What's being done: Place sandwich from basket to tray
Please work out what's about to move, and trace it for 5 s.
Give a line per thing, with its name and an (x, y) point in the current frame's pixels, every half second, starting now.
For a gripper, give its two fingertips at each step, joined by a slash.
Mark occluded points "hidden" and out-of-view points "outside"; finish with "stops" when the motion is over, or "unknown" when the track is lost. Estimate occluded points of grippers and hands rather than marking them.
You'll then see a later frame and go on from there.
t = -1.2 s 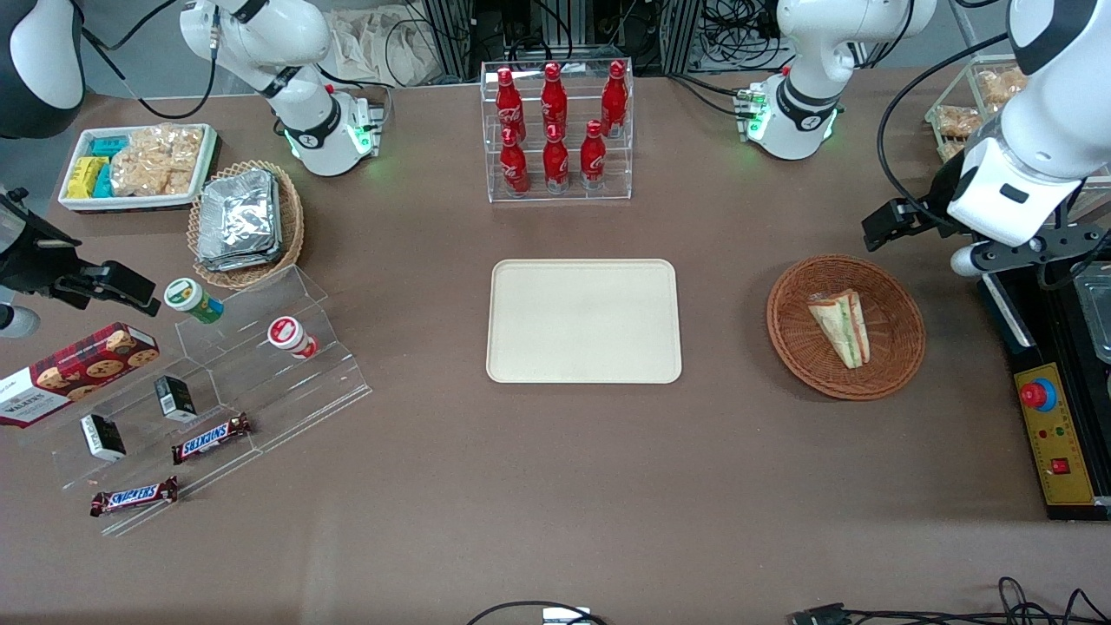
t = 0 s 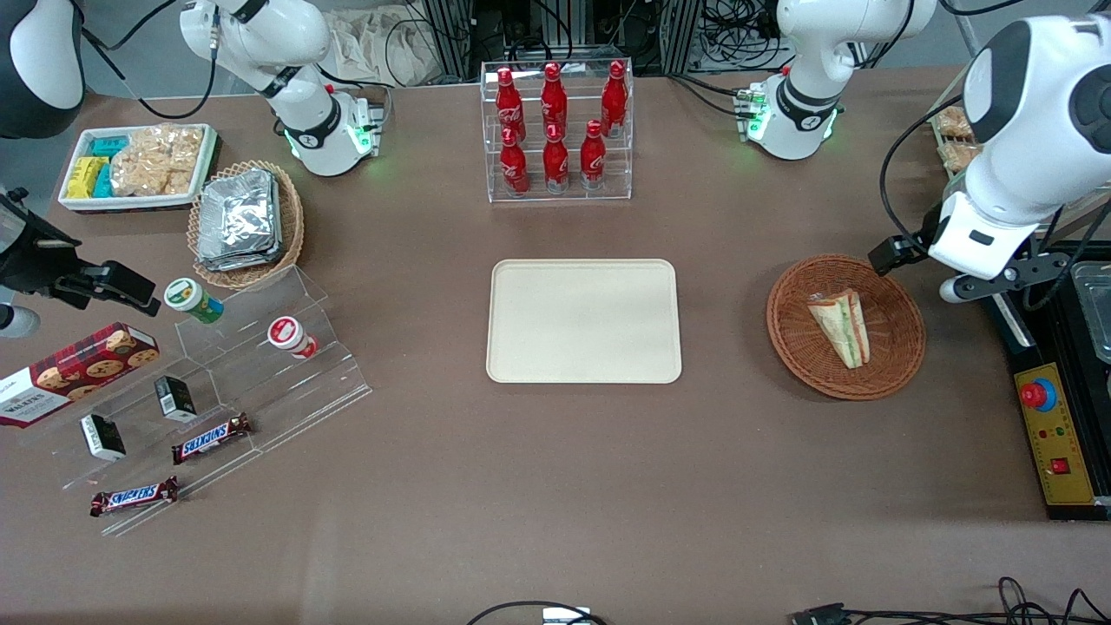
wrapped triangular sandwich: (842, 326) (842, 326) (842, 326) (846, 328) (852, 324) (860, 317) (844, 284) (824, 246) (725, 264) (659, 296) (656, 328)
gripper: (880, 270)/(941, 253) (851, 296)/(901, 282) (839, 324)/(882, 309) (833, 330)/(868, 315) (840, 329)/(852, 323) (851, 325)/(859, 321) (918, 247)/(928, 242) (828, 232)/(840, 232) (684, 224)/(696, 225) (648, 275)/(658, 276) (642, 318)/(650, 318)

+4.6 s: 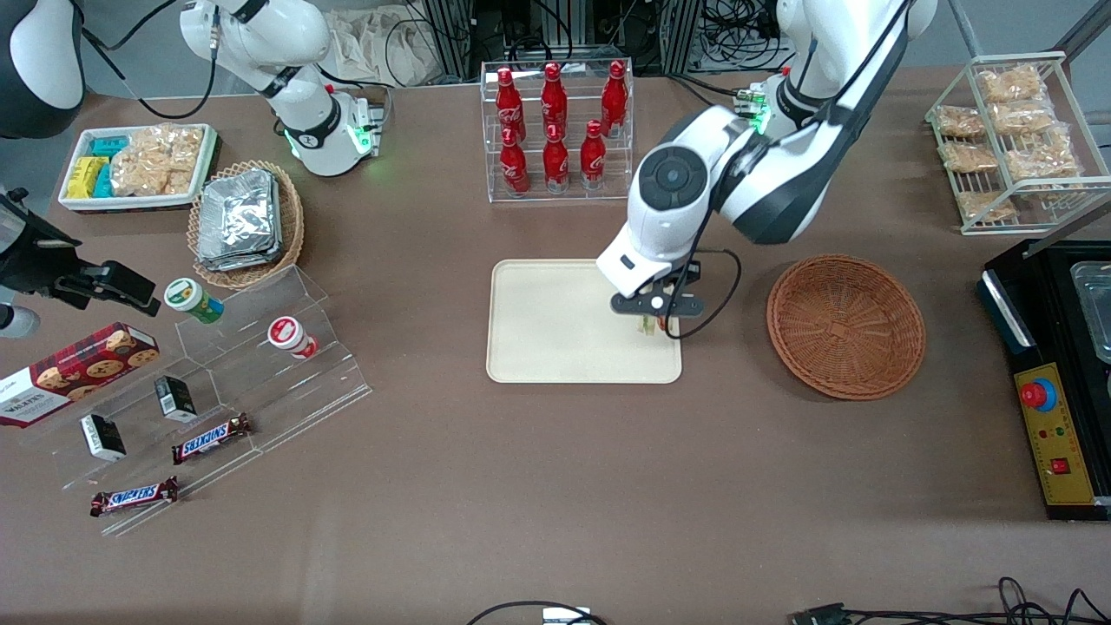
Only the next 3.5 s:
wrapped triangular sandwich: (656, 307) (656, 334) stops
gripper: (647, 288)/(657, 289) (642, 324)/(650, 324) (643, 329)/(651, 329) (629, 329)/(665, 327) (625, 329)/(669, 326) (623, 323)/(674, 316) (771, 281)/(838, 271) (847, 267)/(915, 256)

